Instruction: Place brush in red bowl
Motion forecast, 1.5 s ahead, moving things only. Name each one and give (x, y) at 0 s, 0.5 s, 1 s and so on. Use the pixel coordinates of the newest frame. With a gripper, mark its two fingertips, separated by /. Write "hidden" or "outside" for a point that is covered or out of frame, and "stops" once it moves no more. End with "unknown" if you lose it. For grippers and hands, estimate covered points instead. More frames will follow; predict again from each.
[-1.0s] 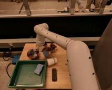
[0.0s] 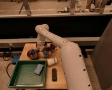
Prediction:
robot's right gripper: (39, 50)/(39, 50) (41, 52)/(37, 48) (42, 53)/(35, 47) (42, 54)/(36, 47)

